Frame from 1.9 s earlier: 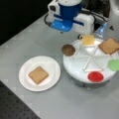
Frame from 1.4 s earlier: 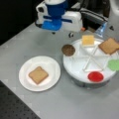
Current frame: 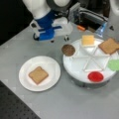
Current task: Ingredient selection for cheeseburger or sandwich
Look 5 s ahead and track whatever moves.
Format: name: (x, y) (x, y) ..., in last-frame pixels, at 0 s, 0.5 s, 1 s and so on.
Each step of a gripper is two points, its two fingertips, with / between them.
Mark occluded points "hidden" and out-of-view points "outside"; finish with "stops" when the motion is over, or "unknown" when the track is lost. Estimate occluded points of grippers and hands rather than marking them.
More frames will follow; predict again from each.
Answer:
robot gripper: (52, 42)/(67, 41) (53, 46)/(66, 44) (52, 48)/(64, 44) (55, 49)/(66, 44) (59, 50)/(67, 44) (62, 52)/(69, 44) (62, 52)/(70, 43) (62, 51)/(69, 43) (61, 51)/(69, 42) (62, 50)/(67, 45) (63, 50)/(64, 48)

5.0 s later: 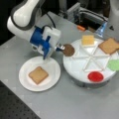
brown burger patty: (68, 50) (68, 50) (65, 45) (59, 41) (50, 43) (41, 47) (34, 53) (29, 58) (30, 67) (31, 70) (33, 72)
robot gripper: (63, 50)/(64, 48) (62, 49)/(63, 47) (59, 45)/(60, 43) (52, 41)/(54, 39) (43, 43)/(45, 41) (35, 46)/(37, 44) (28, 51)/(30, 49) (23, 56)/(25, 55) (24, 65)/(26, 63) (25, 68)/(28, 67) (28, 70)/(30, 68)

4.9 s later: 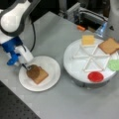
brown burger patty: (33, 72) (34, 72) (35, 71) (36, 72) (38, 73) (39, 75) stops
robot gripper: (27, 70)/(30, 68) (29, 69)/(31, 68) (30, 69)/(32, 68) (30, 69)/(33, 68) (30, 69)/(33, 68) (29, 68)/(34, 68) (28, 68)/(34, 68) (26, 63)/(34, 63) (30, 58)/(39, 61) (39, 54)/(52, 59) (49, 49)/(63, 56)

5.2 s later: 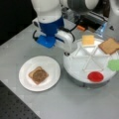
robot gripper: (53, 46)/(67, 54) (65, 47)/(80, 56) (72, 47)/(87, 55) (78, 47)/(93, 55) (81, 47)/(96, 55) (83, 47)/(98, 55) (84, 48)/(98, 56) (85, 49)/(100, 57) (85, 48)/(101, 56) (85, 50)/(101, 57) (84, 51)/(100, 58)

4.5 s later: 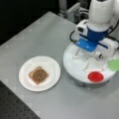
green lettuce leaf: (115, 65) (115, 65) (115, 65) (115, 65) (115, 65) (115, 64) (116, 59) (116, 57) (116, 56) (115, 54) (115, 54)
red tomato slice: (96, 77) (96, 77) (96, 77) (96, 77) (96, 77) (96, 76) (102, 75) (105, 74) (106, 74) (108, 73) (108, 73)
robot gripper: (85, 50)/(101, 57) (84, 51)/(100, 58) (83, 52)/(99, 59) (83, 53)/(99, 59) (82, 54)/(99, 59) (81, 55)/(99, 59) (79, 56)/(99, 57) (79, 57)/(99, 57) (79, 58)/(99, 56) (79, 59)/(99, 56) (80, 60)/(99, 55)

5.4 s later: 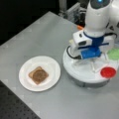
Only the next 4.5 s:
yellow cheese slice: (76, 43) (76, 43) (76, 44) (74, 45) (73, 45) stops
green lettuce leaf: (115, 54) (115, 54) (115, 53) (114, 52) (113, 51) stops
red tomato slice: (108, 73) (108, 73) (109, 72) (111, 70) (111, 70) stops
robot gripper: (81, 60)/(99, 55) (81, 61)/(99, 54) (81, 61)/(99, 54) (82, 62)/(98, 53) (83, 62)/(98, 52) (83, 61)/(98, 52) (83, 60)/(99, 50) (80, 54)/(98, 48) (75, 48)/(95, 48) (69, 42)/(88, 46)

